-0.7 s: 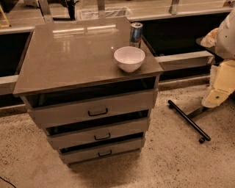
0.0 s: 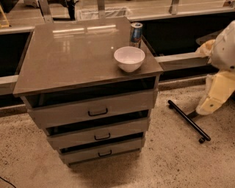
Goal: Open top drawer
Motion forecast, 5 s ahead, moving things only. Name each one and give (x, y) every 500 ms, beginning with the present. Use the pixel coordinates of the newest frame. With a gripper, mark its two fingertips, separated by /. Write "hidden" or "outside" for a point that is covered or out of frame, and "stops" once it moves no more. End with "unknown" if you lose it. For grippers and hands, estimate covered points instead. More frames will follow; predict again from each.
gray drawer with black handle: (93, 103) (93, 103) (93, 103) (93, 103) (93, 103) (93, 103) (93, 103) (93, 103) (93, 104) (94, 108) (94, 110)
white gripper with yellow fingers: (196, 53)/(199, 112) (172, 89)/(185, 143) (163, 102)/(181, 156) (149, 98)/(165, 149) (136, 93)/(150, 140) (126, 88)/(135, 130) (124, 87)/(130, 124) (127, 89)/(129, 120) (128, 93)/(129, 114) (128, 98)/(130, 110) (128, 102)/(131, 120)

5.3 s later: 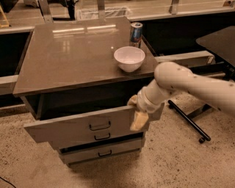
gray drawer with black handle: (94, 111) (95, 114) (95, 114) (95, 117) (97, 124) (97, 127) (97, 127) (97, 128) (98, 130) (98, 132) (99, 134)
white gripper with yellow fingers: (128, 104)/(133, 129) (131, 102)/(138, 142) (130, 105)/(137, 141) (130, 112)/(136, 141) (130, 124)/(138, 146) (128, 111)/(138, 137) (127, 112)/(132, 124) (125, 123)/(127, 127) (122, 134)/(124, 137) (122, 140)/(124, 142) (122, 142)/(124, 144)

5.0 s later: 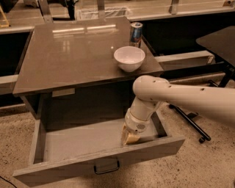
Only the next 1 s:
gray drawer with black handle: (99, 134) (100, 138) (100, 140)
white gripper with yellow fingers: (122, 142)/(124, 144) (124, 146)/(126, 149) (127, 147)/(130, 149)

